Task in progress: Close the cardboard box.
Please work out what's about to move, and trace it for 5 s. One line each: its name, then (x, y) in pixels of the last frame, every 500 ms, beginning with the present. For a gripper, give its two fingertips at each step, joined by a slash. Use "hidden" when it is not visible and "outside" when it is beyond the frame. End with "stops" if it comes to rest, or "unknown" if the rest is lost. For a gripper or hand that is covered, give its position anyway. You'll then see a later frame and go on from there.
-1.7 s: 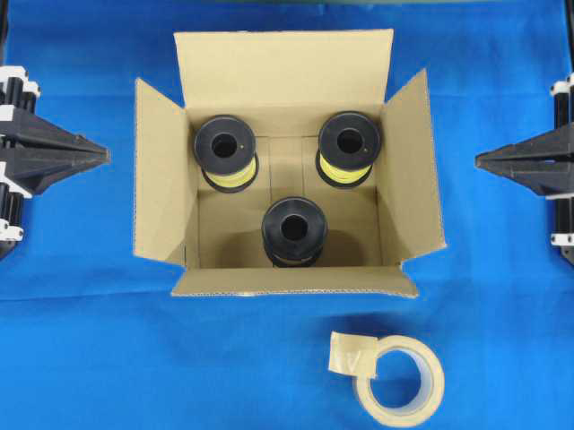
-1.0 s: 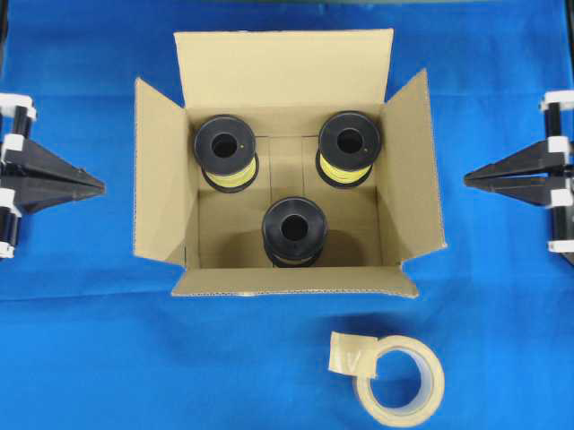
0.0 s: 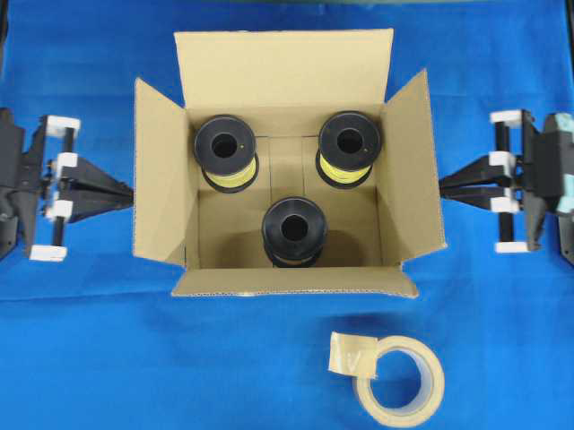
cardboard box: (289, 172) (289, 169) (289, 168) (289, 168) (289, 166) (289, 164) (289, 163) (289, 163) (289, 163) (289, 161) (289, 158)
robot's left gripper: (136, 198)/(135, 202) (227, 183)/(227, 187) (248, 189)/(248, 193) (266, 179)/(266, 184) (307, 97)/(307, 101) (317, 98)/(318, 102) (317, 105)/(318, 109) (317, 105)/(318, 109) (313, 108)/(314, 112) stops
robot's right gripper: (433, 194)/(433, 186) (371, 182)/(371, 175) (334, 190)/(335, 183) (334, 189)/(334, 182) (333, 189)/(334, 182) (333, 188)/(333, 181) (333, 187)/(334, 180) (357, 202)/(357, 193) (409, 336)/(405, 327) (401, 349)/(397, 341) (378, 279)/(376, 270)

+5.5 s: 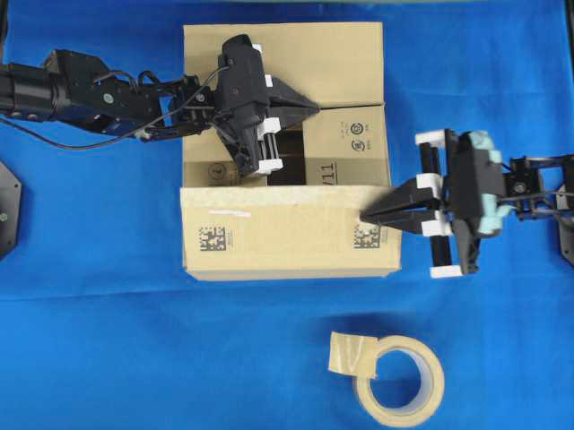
cardboard box: (289, 156) (289, 156) (289, 156) (289, 156) (289, 156) (289, 156) (289, 164) (289, 177) (289, 191) stops
robot's left gripper: (312, 112)/(313, 116) (312, 112)/(313, 116) (313, 100)/(314, 105) (299, 29)/(300, 34) outside outside/(281, 1) (281, 24)/(282, 28) (280, 107)/(281, 112) (269, 160)/(269, 164) (266, 165)/(267, 168) (267, 166)/(267, 170)
robot's right gripper: (367, 221)/(366, 214) (362, 219)/(362, 212) (361, 219)/(361, 212) (360, 218)/(360, 211) (358, 218)/(359, 211) (358, 218)/(358, 211) (357, 218)/(357, 211) (357, 217)/(357, 210) (357, 217)/(357, 210) (356, 194)/(357, 187) (364, 181)/(365, 175)

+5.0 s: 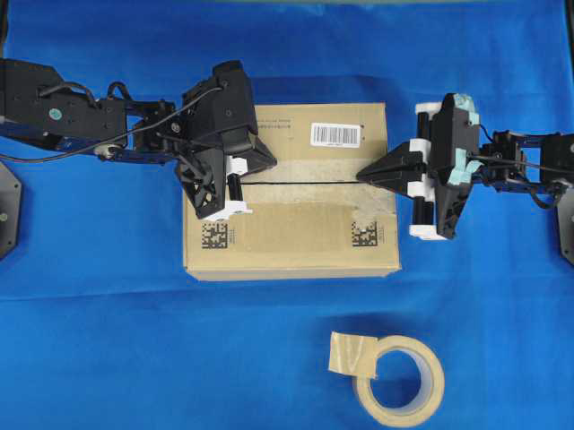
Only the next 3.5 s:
robot's left gripper: (267, 167)/(267, 170) (263, 170)/(263, 174) (216, 179)/(216, 183) (212, 190)/(212, 194) stops

